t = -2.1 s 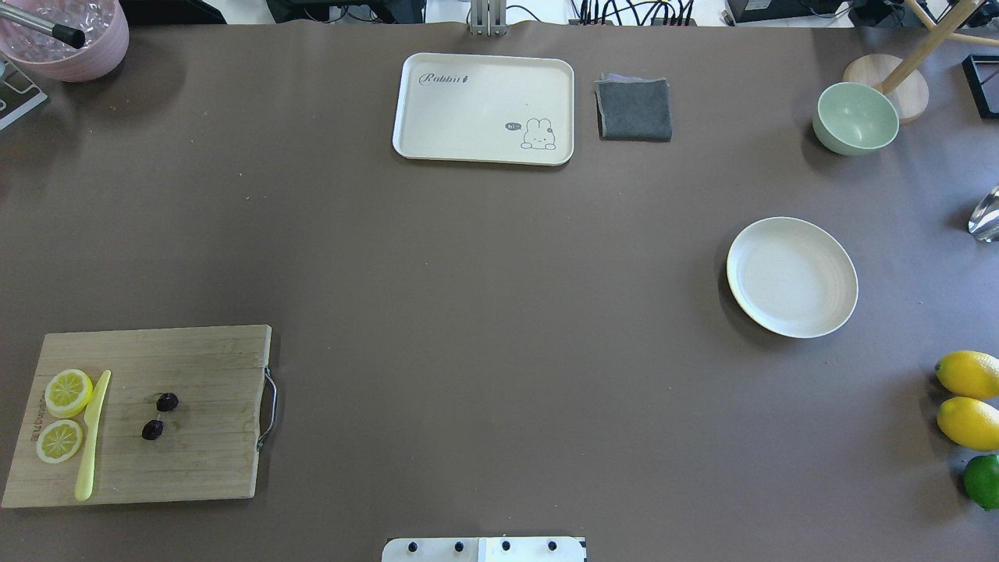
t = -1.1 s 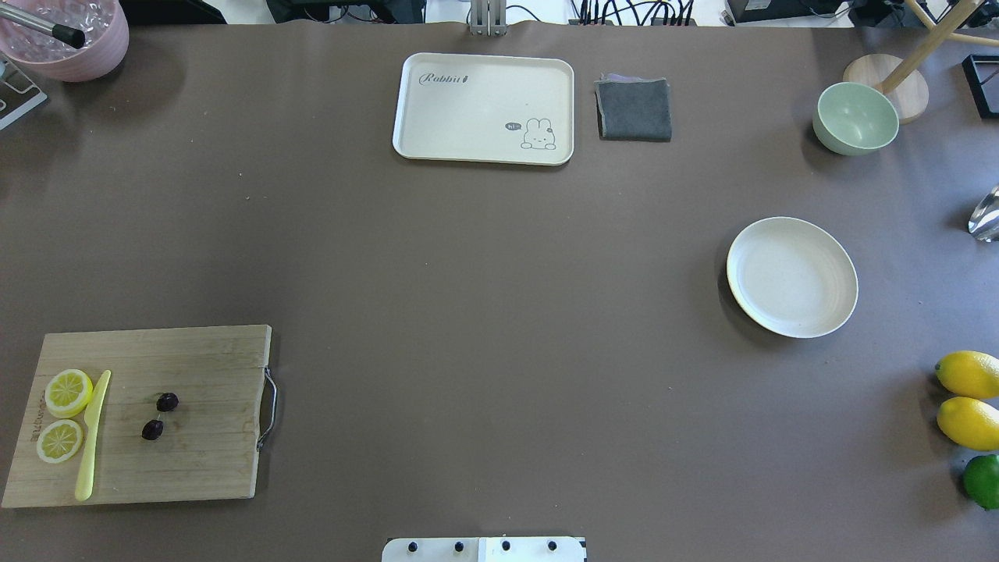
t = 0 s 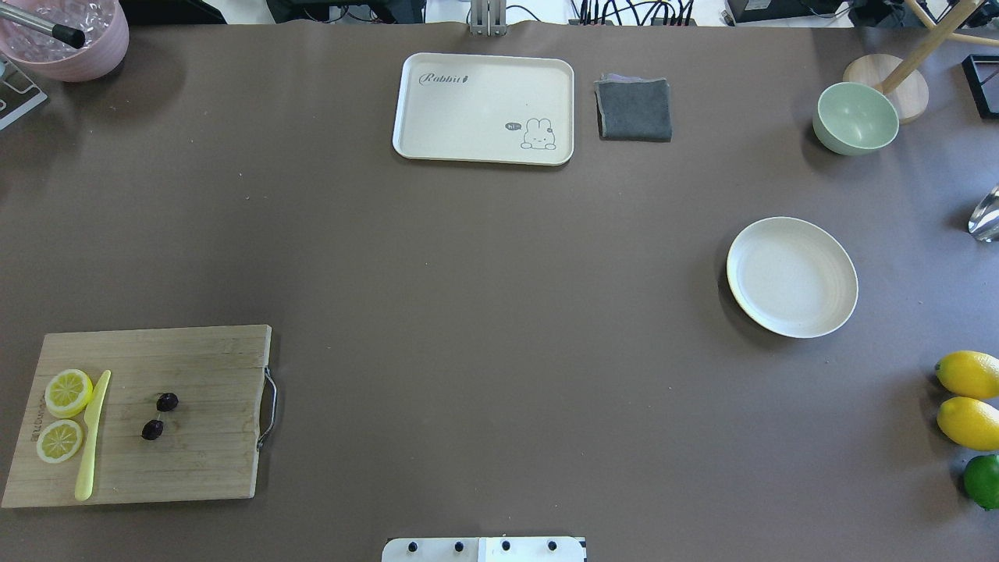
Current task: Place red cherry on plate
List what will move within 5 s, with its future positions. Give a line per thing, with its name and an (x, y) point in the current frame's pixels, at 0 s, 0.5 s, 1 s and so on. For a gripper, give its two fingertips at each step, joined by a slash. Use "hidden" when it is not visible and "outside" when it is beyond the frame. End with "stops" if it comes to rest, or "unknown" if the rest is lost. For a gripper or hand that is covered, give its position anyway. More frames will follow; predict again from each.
round cream plate: (793, 276) (793, 276) (793, 276) (793, 276) (793, 276) (793, 276) (788, 278) (739, 278) (638, 275) (580, 299) (509, 343)
robot's left gripper: outside outside outside outside outside outside outside outside outside outside/(23, 313) (36, 360)/(98, 361)
robot's right gripper: outside outside outside (923, 262)/(967, 252) (857, 246)/(897, 240) (835, 256)/(869, 251) (829, 268)/(844, 266) (806, 261)/(808, 261) (695, 274)/(698, 275) (577, 325)/(580, 326) (549, 357)/(552, 357)

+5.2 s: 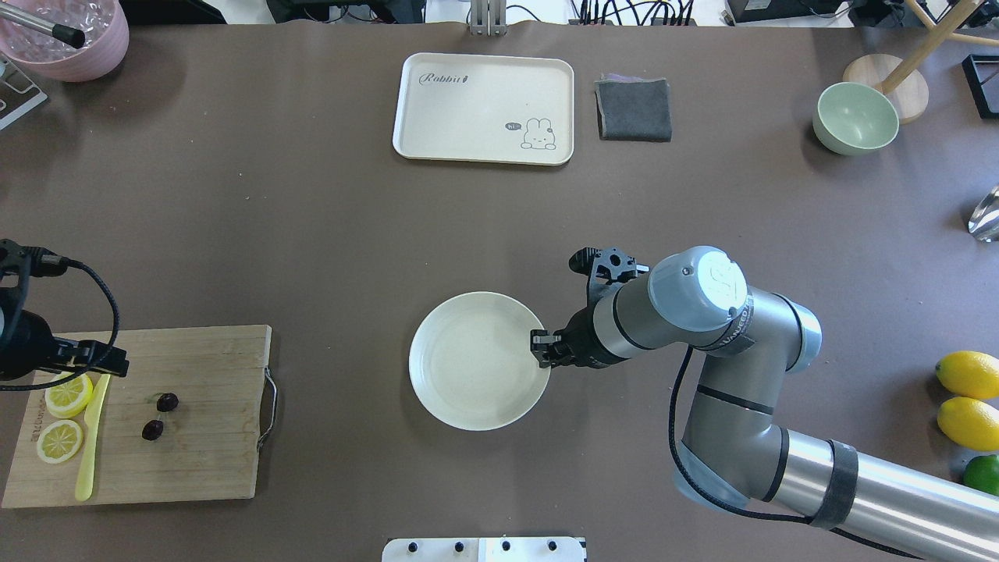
pair of dark red cherries: (159, 415) (159, 415) (159, 415) (159, 415) (162, 417) (172, 413) (315, 367) (421, 350) (466, 347) (478, 336) (478, 329)
robot's left gripper: (59, 366)/(119, 369) (104, 379)/(162, 383) (136, 390)/(187, 394) (149, 390)/(192, 394) (169, 393)/(176, 393) (196, 376)/(202, 377) (334, 331)/(338, 331) (425, 319)/(429, 318) (458, 325)/(472, 323) (407, 298)/(464, 289) (242, 221)/(311, 227)
robot's right gripper: (543, 362)/(546, 362) (537, 348)/(556, 351) (543, 312)/(593, 322) (545, 307)/(599, 318) (546, 307)/(599, 318) (557, 289)/(610, 301) (639, 244)/(691, 258) (709, 245)/(759, 253) (720, 245)/(771, 253) (743, 231)/(794, 240) (850, 205)/(902, 206)

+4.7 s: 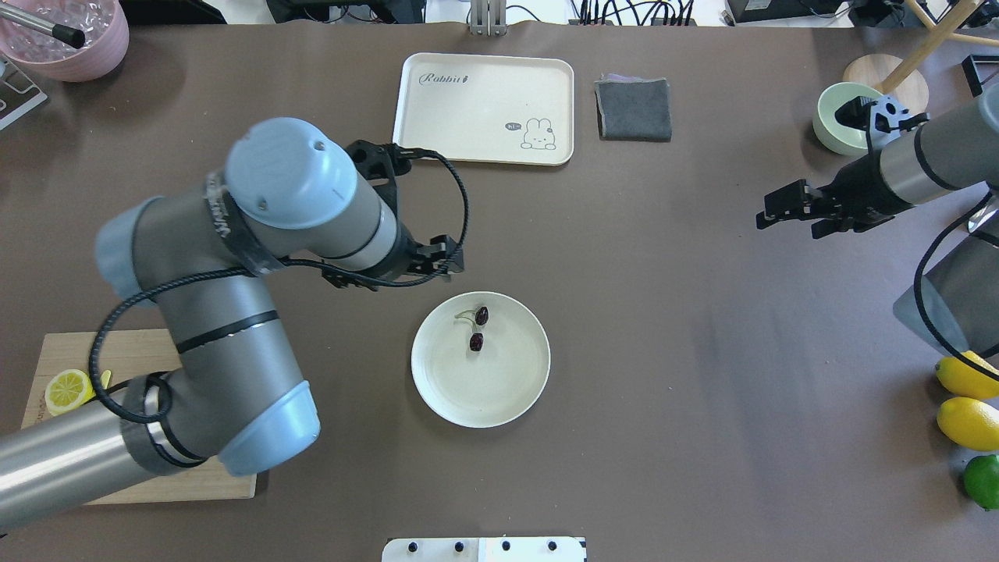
robot's left gripper: (363, 278)/(429, 272) (161, 197)/(231, 211) outside outside outside outside outside stops
robot's right gripper: (765, 222)/(817, 230) (893, 197)/(946, 194) (993, 194)/outside outside outside outside outside outside outside outside outside

